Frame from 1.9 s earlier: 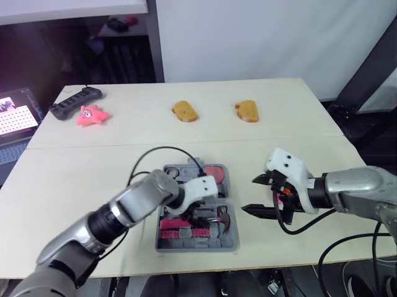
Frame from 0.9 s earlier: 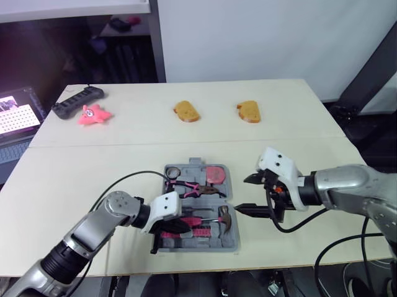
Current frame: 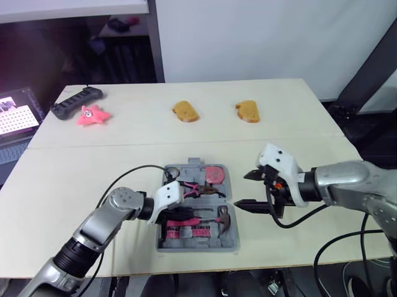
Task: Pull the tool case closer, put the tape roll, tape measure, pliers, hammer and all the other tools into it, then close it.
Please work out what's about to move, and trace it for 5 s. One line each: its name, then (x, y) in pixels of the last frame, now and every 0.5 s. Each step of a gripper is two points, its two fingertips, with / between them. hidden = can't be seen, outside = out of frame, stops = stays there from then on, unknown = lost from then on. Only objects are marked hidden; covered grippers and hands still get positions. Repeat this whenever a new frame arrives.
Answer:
left gripper: (195, 214)/(193, 217) (196, 217)/(194, 220) (195, 218)/(193, 222) (182, 206)/(184, 219) (124, 189)/(135, 205) (63, 191)/(83, 203) (84, 189)/(99, 203) (147, 175)/(151, 198) (194, 165)/(189, 195) (177, 173)/(177, 201) (164, 176)/(169, 204)
right gripper: (243, 177)/(234, 204) (244, 176)/(234, 202) (244, 176)/(234, 202) (242, 174)/(233, 199) (276, 181)/(263, 200) (323, 192)/(305, 204) (333, 197)/(311, 207) (324, 199)/(300, 211) (313, 197)/(289, 208) (298, 179)/(281, 182) (284, 182)/(267, 180)

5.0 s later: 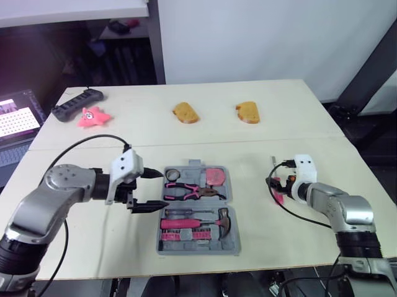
pink-handled screwdriver: (276, 187) (280, 192) (271, 211) (267, 217) (267, 217) (267, 217) (266, 215) (266, 207) (268, 196) stops
left gripper: (164, 176)/(169, 204) (166, 173)/(171, 201) (177, 175)/(180, 203) (183, 177)/(185, 205) (178, 180)/(183, 208) (169, 182)/(176, 211) (163, 183)/(172, 213) (163, 181)/(170, 211) (164, 179)/(172, 207) (163, 178)/(171, 207) (165, 174)/(172, 203)
right gripper: (284, 182)/(267, 180) (279, 185)/(272, 186) (270, 200)/(263, 202) (285, 182)/(271, 192) (278, 177)/(283, 199) (258, 198)/(279, 210) (258, 208)/(270, 209) (265, 204)/(269, 207) (271, 194)/(266, 199) (278, 184)/(266, 191) (273, 188)/(257, 200)

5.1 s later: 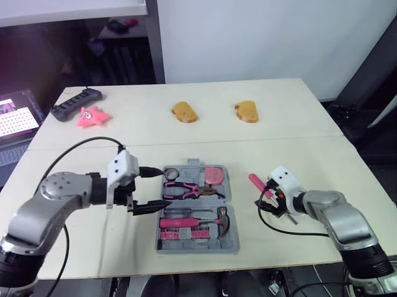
pink-handled screwdriver: (269, 194) (269, 194) (269, 194) (269, 194) (269, 194) (268, 194) (254, 196) (222, 212) (202, 235) (191, 243) (190, 243)
left gripper: (165, 173)/(172, 202) (163, 178)/(170, 207) (150, 192)/(154, 226) (149, 200)/(152, 235) (159, 187)/(161, 220) (156, 189)/(158, 222) (151, 194)/(153, 226) (143, 204)/(146, 238) (136, 218)/(140, 254) (128, 231)/(136, 268) (127, 231)/(135, 268)
right gripper: (271, 189)/(254, 202) (273, 190)/(266, 195) (232, 189)/(230, 196) (232, 195)/(228, 202) (271, 191)/(258, 207) (269, 191)/(260, 199) (252, 192)/(248, 197) (220, 208)/(217, 213) (201, 232)/(199, 238) (193, 239)/(192, 246) (190, 239)/(188, 248)

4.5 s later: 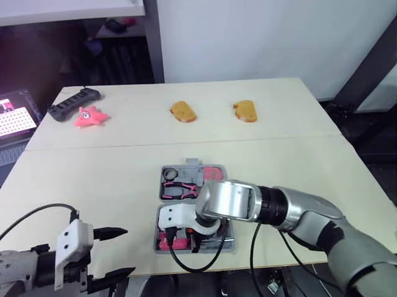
grey tool case: (197, 210) (197, 210) (197, 210) (197, 210) (197, 210) (197, 210) (197, 210) (197, 210) (196, 211) (197, 214) (198, 221)
pink-handled screwdriver: (191, 243) (190, 243) (188, 244) (188, 244) (188, 244) (188, 244) (188, 244) (188, 244) (189, 245) (190, 250) (190, 257)
clear tester screwdriver: hidden hidden hidden hidden (185, 212) (185, 212) (185, 212) (185, 212) (184, 212) (185, 215) (186, 221)
pink-handled hammer: hidden hidden (197, 222) (197, 222) (197, 222) (197, 222) (197, 222) (197, 222) (196, 223) (197, 226) (198, 234)
pink and black pliers: (192, 191) (192, 191) (192, 191) (192, 191) (192, 191) (192, 191) (192, 191) (192, 191) (191, 192) (191, 195) (193, 200)
pink tape measure: (214, 176) (214, 176) (214, 176) (214, 176) (214, 176) (214, 176) (214, 176) (214, 176) (212, 176) (214, 179) (217, 184)
left gripper: (128, 231)/(136, 268) (127, 231)/(135, 268) (126, 230)/(133, 267) (123, 225)/(129, 262) (119, 220)/(125, 257) (121, 204)/(128, 231) (128, 193)/(133, 207) (147, 201)/(147, 204) (160, 204)/(159, 206) (165, 207)/(164, 209) (167, 211)/(166, 213)
right gripper: (193, 239)/(192, 246) (190, 239)/(188, 248) (186, 238)/(183, 249) (181, 236)/(179, 243) (176, 234)/(176, 237) (194, 212)/(194, 215) (218, 194)/(218, 197) (230, 198)/(230, 200) (224, 201)/(224, 203) (224, 205)/(225, 207) (227, 212)/(227, 214)

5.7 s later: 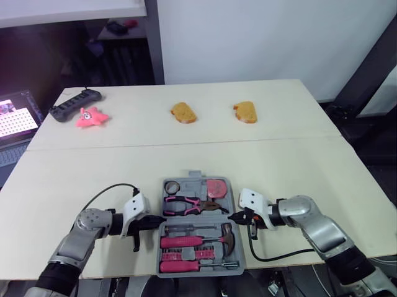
grey tool case: (199, 228) (200, 227) (200, 227) (200, 227) (199, 227) (199, 227) (198, 227) (197, 224) (195, 222) (198, 225) (198, 237)
left gripper: (167, 219)/(166, 221) (167, 219)/(166, 220) (168, 218)/(167, 220) (163, 219)/(161, 221) (161, 229)/(160, 232) (177, 249)/(175, 252) (183, 251)/(182, 254) (179, 240)/(177, 243) (162, 213)/(161, 215) (131, 203)/(130, 206) (120, 200)/(119, 203)
right gripper: (228, 217)/(228, 218) (228, 216)/(229, 218) (228, 216)/(229, 218) (235, 216)/(235, 218) (243, 207)/(240, 213) (235, 189)/(228, 199) (211, 182)/(216, 188) (203, 167)/(210, 175) (205, 169)/(212, 176) (214, 178)/(219, 185) (215, 200)/(223, 212)

